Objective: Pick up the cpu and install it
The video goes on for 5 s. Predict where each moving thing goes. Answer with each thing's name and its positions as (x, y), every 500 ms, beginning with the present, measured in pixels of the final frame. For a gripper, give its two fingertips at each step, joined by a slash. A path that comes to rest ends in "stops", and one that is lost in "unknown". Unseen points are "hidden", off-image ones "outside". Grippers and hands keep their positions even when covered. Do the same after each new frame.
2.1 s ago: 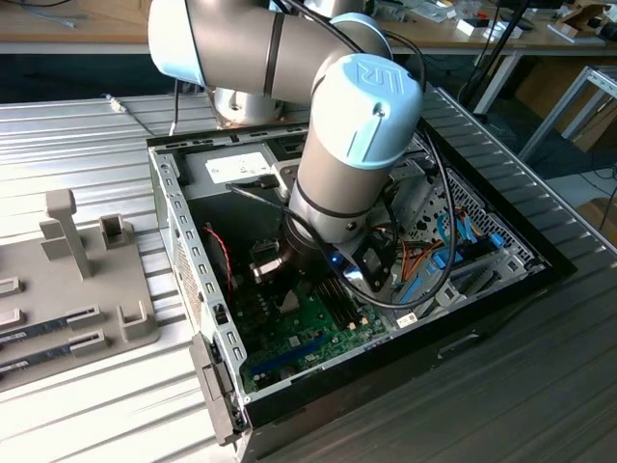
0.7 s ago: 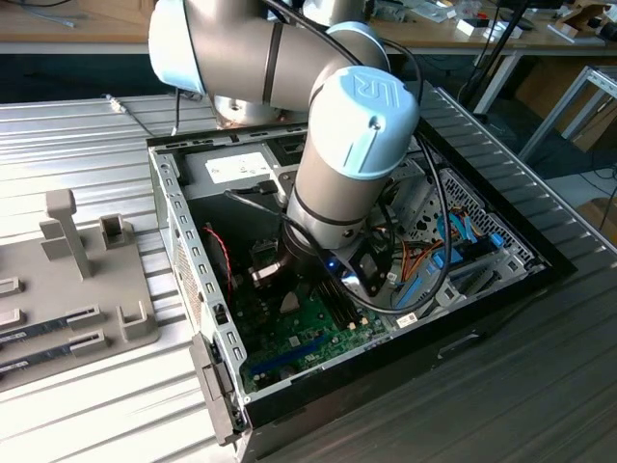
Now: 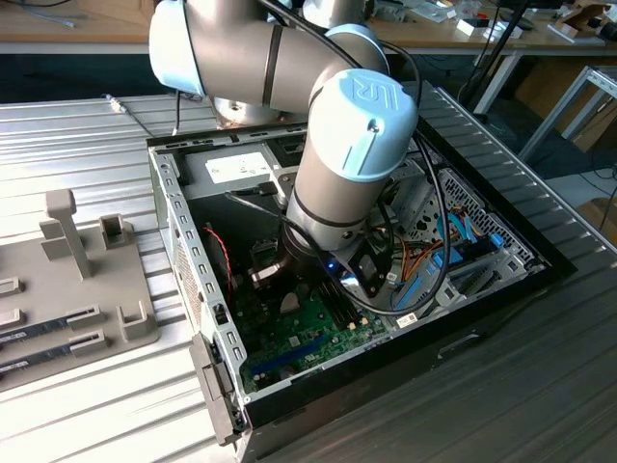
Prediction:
gripper: (302, 296)/(276, 304) (303, 295)/(277, 304) (304, 294)/(278, 303) (305, 291)/(279, 299) (302, 292)/(284, 298) (300, 292)/(298, 292) (315, 274)/(314, 274) (315, 274)/(315, 274) (315, 274)/(315, 274) (315, 273)/(314, 273) (311, 266)/(311, 266)

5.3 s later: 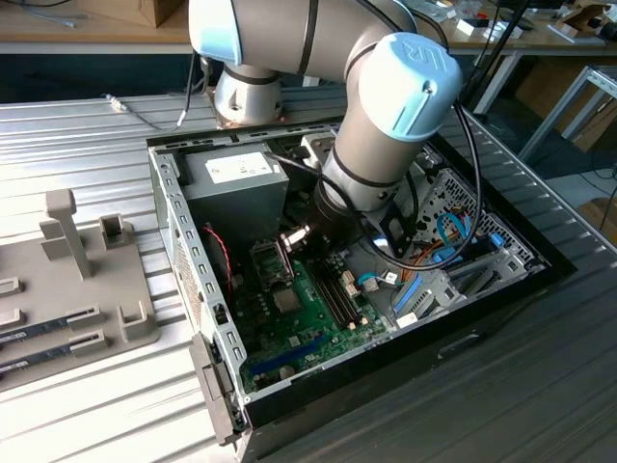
gripper: (309, 260)/(308, 261) (303, 249)/(303, 249) (299, 244)/(299, 244) (296, 241)/(296, 241) (293, 239)/(293, 239) stops

